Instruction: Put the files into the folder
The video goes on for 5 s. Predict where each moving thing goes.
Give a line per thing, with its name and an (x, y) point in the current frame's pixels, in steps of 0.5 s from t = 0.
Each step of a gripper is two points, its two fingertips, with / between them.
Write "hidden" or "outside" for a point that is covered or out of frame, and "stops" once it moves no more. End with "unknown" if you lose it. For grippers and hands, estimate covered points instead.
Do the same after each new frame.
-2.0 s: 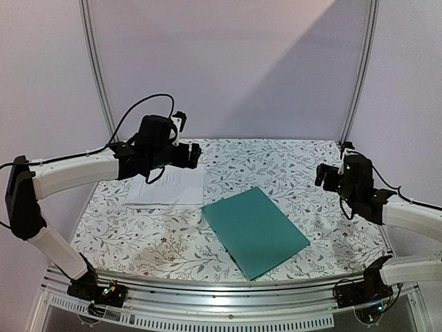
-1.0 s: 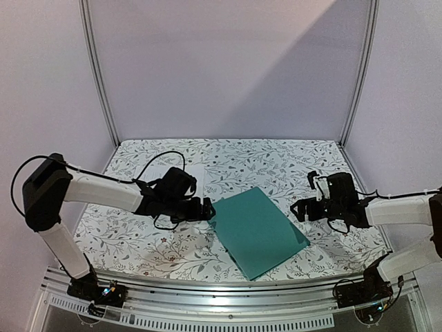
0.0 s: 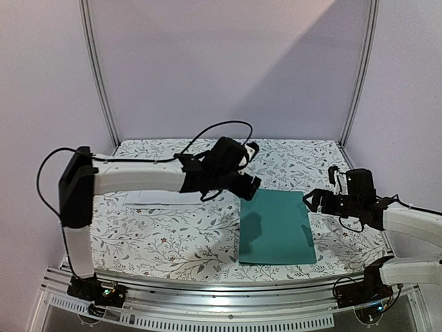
teal folder: (276, 225) (276, 225) (276, 225) (279, 216) (279, 210) (273, 198) (268, 196) (264, 196) (260, 198) stops
robot's left gripper: (237, 174)/(259, 187) (247, 239)/(248, 264) (255, 248)/(253, 265) (256, 243)/(255, 250) (256, 233)/(256, 233) (240, 208)/(240, 208) (234, 208)/(234, 208) (227, 209)/(227, 209) (220, 209)/(220, 209) (224, 192)/(236, 194) (225, 219)/(228, 235)
robot's right gripper: (304, 199)/(323, 202) (304, 204)/(324, 208) (304, 206)/(324, 211) (304, 207)/(323, 212) (306, 199)/(326, 204) (308, 189)/(327, 198) (298, 203)/(313, 218) (293, 209)/(302, 225) (291, 206)/(298, 221) (292, 202)/(301, 216) (292, 204)/(303, 217)

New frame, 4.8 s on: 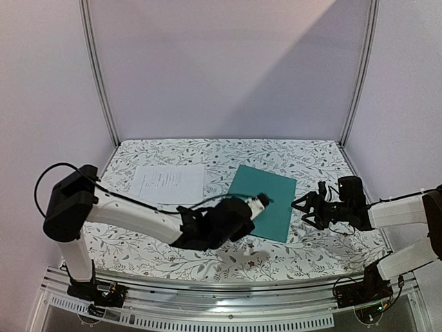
teal folder: (260, 202) (260, 201) (261, 200) (261, 196) (266, 194) (273, 190) (257, 186) (255, 191) (259, 198) (266, 206) (266, 206)
robot's left gripper: (238, 202)/(249, 217) (226, 217)/(227, 231) (230, 217)/(230, 226) (233, 209)/(233, 209) (232, 189)/(232, 189) (235, 186)/(235, 186) (219, 190)/(219, 190) (173, 174)/(195, 170) (167, 158)/(190, 156) (189, 189)/(210, 186) (193, 204)/(211, 202)
robot's right gripper: (292, 204)/(302, 217) (293, 204)/(303, 217) (293, 205)/(303, 218) (294, 205)/(304, 218) (295, 202)/(305, 216) (294, 208)/(301, 225) (297, 208)/(298, 210) (300, 183)/(300, 183) (316, 188)/(316, 188) (327, 186)/(353, 184) (290, 189)/(307, 187)

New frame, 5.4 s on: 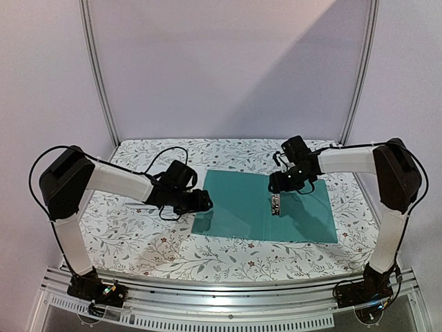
teal folder: (266, 206) (268, 209) (276, 224) (276, 227) stops
robot's left gripper: (194, 208)/(212, 205) (199, 210)/(213, 208) (203, 231)/(216, 232) (164, 203)/(185, 201) (126, 188)/(142, 178) (128, 166)/(141, 159) (127, 162)/(140, 155) (133, 166)/(143, 161) (141, 167)/(147, 164) (134, 160)/(143, 156) (131, 167)/(139, 165)
robot's right gripper: (269, 189)/(284, 187) (268, 198)/(274, 196) (279, 212)/(284, 211) (278, 218)/(283, 216) (266, 205)/(282, 200) (240, 188)/(250, 186) (205, 180)/(210, 179) (195, 195)/(199, 195) stops

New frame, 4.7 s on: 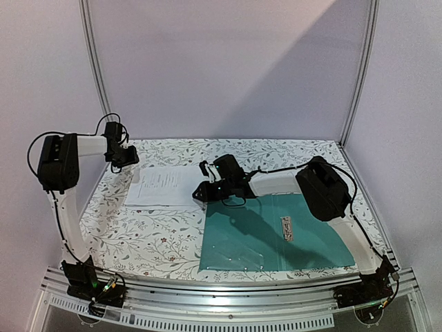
printed white paper sheet: (166, 185) (166, 185) (166, 185) (165, 178) (164, 160) (175, 142) (201, 153) (218, 167) (221, 172) (226, 174) (248, 166)
robot's left gripper: (130, 163)/(139, 160) (133, 171)/(141, 169) (138, 169)/(138, 169) (136, 156)/(136, 156) (146, 126)/(146, 126) (170, 104)/(170, 104) (206, 121)/(206, 121) (214, 132)/(214, 132) (212, 130)/(212, 130) (209, 128)/(210, 128) (187, 109)/(197, 112)
robot's right gripper: (194, 196)/(198, 196) (194, 196)/(198, 196) (194, 197)/(198, 197) (192, 198)/(198, 197) (203, 181)/(215, 178) (228, 169)/(240, 152) (231, 164)/(242, 142) (233, 162)/(243, 140) (234, 167)/(238, 157) (235, 165)/(235, 164) (260, 156)/(261, 156)

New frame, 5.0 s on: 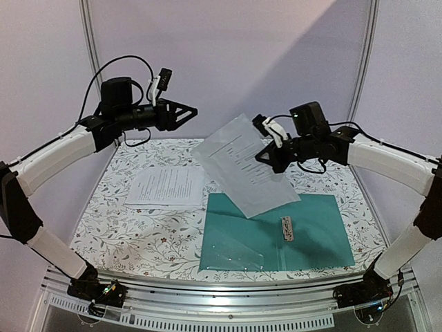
printed white paper sheet: (245, 167) (292, 158) (290, 190) (285, 198) (282, 204) (280, 208) (272, 212) (257, 214) (255, 221) stops
robot's left gripper: (189, 110)/(197, 113) (187, 158)/(199, 156) (181, 220)/(194, 221) (186, 249)/(197, 257) (189, 261)/(200, 273) (191, 258)/(202, 271) (195, 257)/(206, 268) (199, 256)/(210, 267) (201, 256)/(212, 266) (194, 256)/(206, 268) (195, 264)/(202, 275)
robot's right gripper: (256, 158)/(257, 158) (304, 151)/(305, 151) (302, 177)/(302, 177) (300, 183)/(300, 184) (291, 193)/(291, 193) (291, 195)/(291, 195) (283, 200)/(283, 200) (269, 202)/(269, 202) (264, 207)/(267, 208) (264, 215)/(264, 215) (265, 217)/(265, 217)

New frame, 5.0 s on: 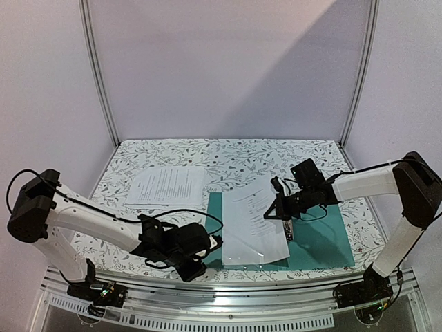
printed white paper sheet: (253, 224) (247, 221) (244, 222) (241, 224) (240, 229) (240, 229) (239, 228) (239, 228) (238, 230) stops
robot's left gripper: (196, 264)/(203, 275) (203, 262)/(210, 272) (203, 262)/(211, 271) (203, 262)/(211, 271) (203, 262)/(211, 271) (204, 262)/(212, 271) (194, 261)/(205, 274) (196, 267)/(204, 279) (201, 266)/(208, 275) stops
robot's right gripper: (265, 217)/(265, 217) (258, 216)/(258, 216) (260, 219)/(260, 219) (249, 221)/(249, 221) (252, 225)/(252, 225) (251, 225)/(251, 225) (252, 225)/(252, 225) (251, 225)/(252, 225) (250, 226)/(250, 226) (252, 228)/(253, 228) (252, 230)/(253, 230)

